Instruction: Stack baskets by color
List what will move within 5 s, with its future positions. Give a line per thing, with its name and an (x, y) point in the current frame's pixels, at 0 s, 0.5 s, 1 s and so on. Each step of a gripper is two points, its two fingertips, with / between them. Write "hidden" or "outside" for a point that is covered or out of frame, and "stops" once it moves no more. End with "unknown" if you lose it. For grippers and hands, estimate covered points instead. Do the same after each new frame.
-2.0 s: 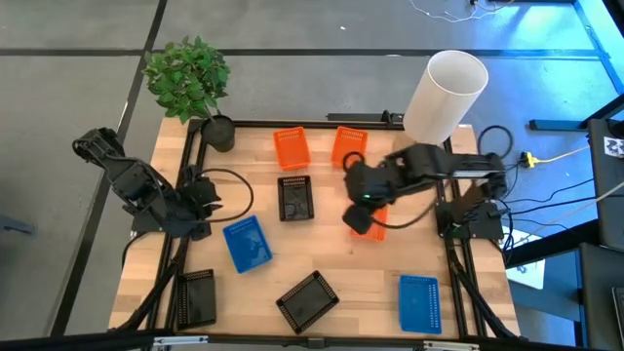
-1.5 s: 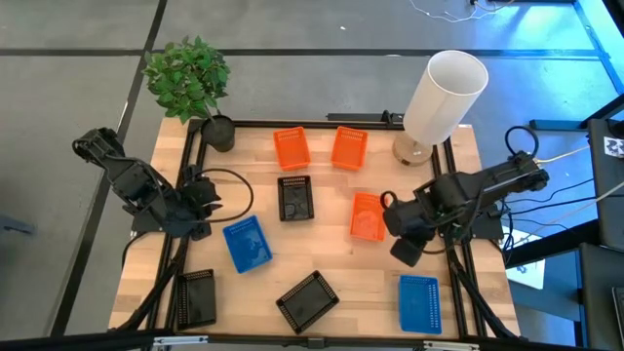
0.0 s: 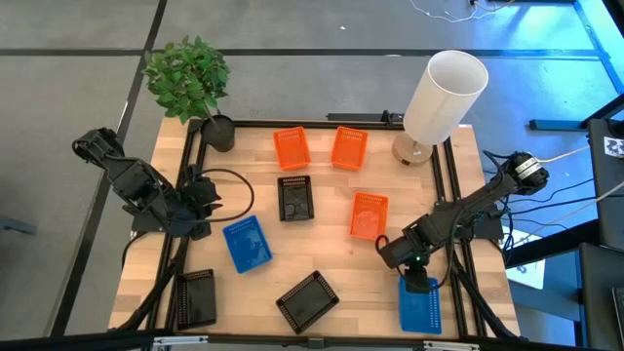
blue plastic basket: (419, 304) (418, 302) (404, 297) (373, 269) (325, 240) (288, 229) (281, 235) (273, 240) (268, 242) (264, 245) (264, 246)
blue plastic basket: (248, 244) (248, 244) (248, 244) (248, 244) (248, 244) (250, 244) (255, 245) (260, 246) stops
robot's right gripper: (412, 280)/(411, 271) (405, 283)/(405, 275) (392, 272)/(392, 272) (367, 241)/(367, 241) (312, 207)/(312, 207) (261, 209)/(261, 209) (243, 216)/(243, 216) (251, 219)/(251, 219) (254, 219)/(253, 217) (253, 219)/(252, 214) (270, 196)/(270, 196)

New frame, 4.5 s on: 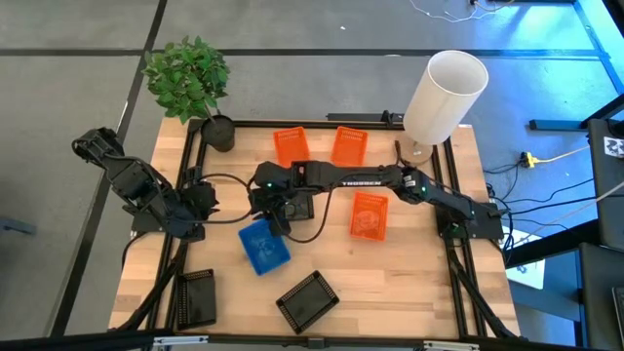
robot's right gripper: (253, 219)/(252, 214) (273, 195)/(273, 195) (320, 215)/(320, 215) (308, 242)/(308, 242) (299, 256)/(299, 256) (284, 259)/(284, 259) (274, 237)/(274, 237) (297, 231)/(297, 230) (306, 251)/(302, 243) (305, 272)/(300, 265) (312, 284)/(307, 278)

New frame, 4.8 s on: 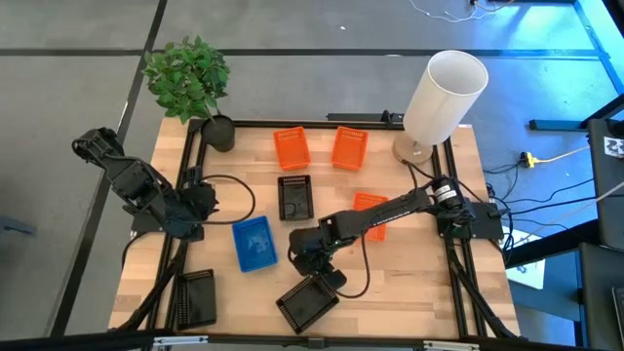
black plastic basket: (307, 302) (307, 302) (305, 298) (292, 278) (286, 270) (270, 223) (284, 181) (286, 176) (287, 179) (288, 181) (291, 186)
robot's right gripper: (310, 281)/(305, 274) (310, 283)/(305, 276) (308, 279)/(304, 274) (299, 259)/(299, 258) (298, 254)/(298, 254) (293, 216)/(293, 216) (304, 183)/(304, 183) (305, 180)/(305, 180) (306, 181)/(306, 180) (303, 189)/(304, 189) (307, 195)/(307, 195)

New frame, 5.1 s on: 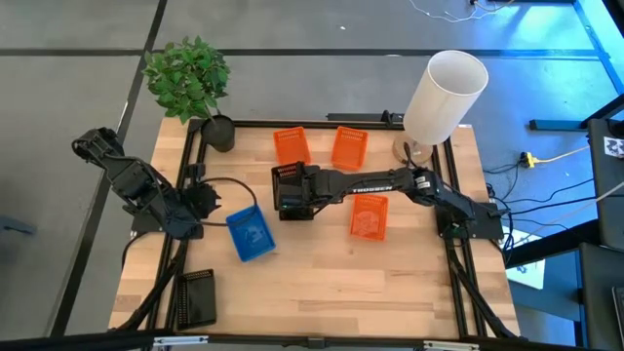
black plastic basket: (292, 186) (292, 190) (293, 193) (294, 199) (297, 202) stops
robot's left gripper: (221, 200)/(221, 206) (221, 200)/(221, 206) (221, 200)/(221, 206) (221, 200)/(221, 206) (221, 200)/(221, 206) (221, 200)/(221, 206) (222, 199)/(221, 204) (223, 192)/(223, 198) (223, 192)/(223, 198) (223, 190)/(223, 195) (221, 186)/(222, 191)
robot's right gripper: (307, 195)/(308, 195) (307, 201)/(307, 201) (310, 205)/(311, 205) (311, 206)/(311, 206) (309, 210)/(315, 210) (298, 210)/(300, 210) (301, 208)/(301, 208) (301, 214)/(300, 210) (294, 209)/(287, 201) (288, 206)/(280, 201) (291, 204)/(282, 200)

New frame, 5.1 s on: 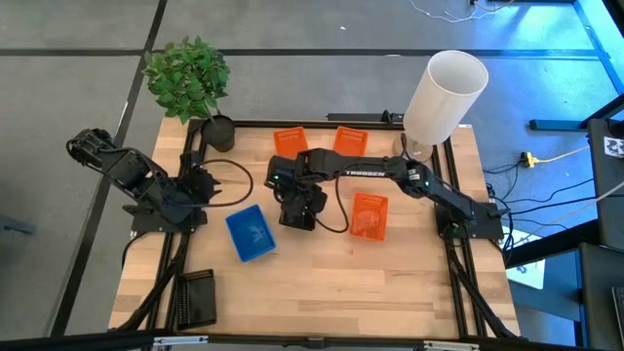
black plastic basket: (300, 203) (301, 206) (302, 208) (308, 211) (310, 214) (309, 215) (309, 210) (308, 204) (306, 207) stops
robot's right gripper: (291, 203)/(283, 199) (288, 202)/(284, 200) (288, 201)/(288, 201) (295, 202)/(295, 202) (298, 200)/(298, 200) (298, 206)/(297, 206) (303, 197)/(303, 196) (299, 193)/(298, 193) (295, 197)/(295, 197) (295, 195)/(293, 192) (294, 189)/(293, 187)

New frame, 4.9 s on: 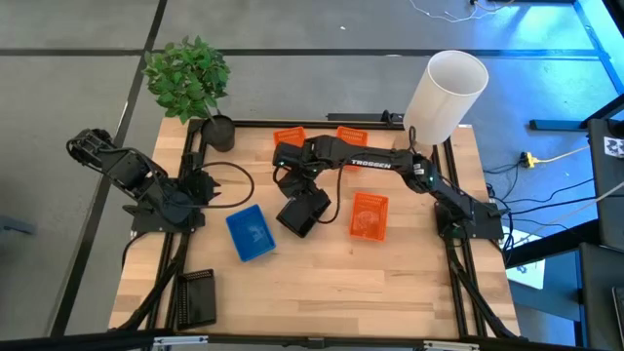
robot's left gripper: (221, 188)/(221, 193) (221, 188)/(221, 193) (221, 188)/(221, 193) (220, 189)/(221, 194) (220, 189)/(221, 194) (220, 189)/(221, 194) (208, 213)/(209, 217) (195, 241)/(197, 246) (193, 258)/(194, 263) (203, 267)/(205, 272) (204, 270)/(206, 274)
robot's right gripper: (294, 192)/(292, 189) (305, 193)/(305, 192) (313, 187)/(313, 181) (311, 187)/(312, 181) (311, 188)/(312, 182) (311, 189)/(311, 183) (312, 197)/(311, 192) (321, 227)/(318, 222) (326, 257)/(322, 252) (331, 266)/(327, 262) (331, 266)/(327, 262)

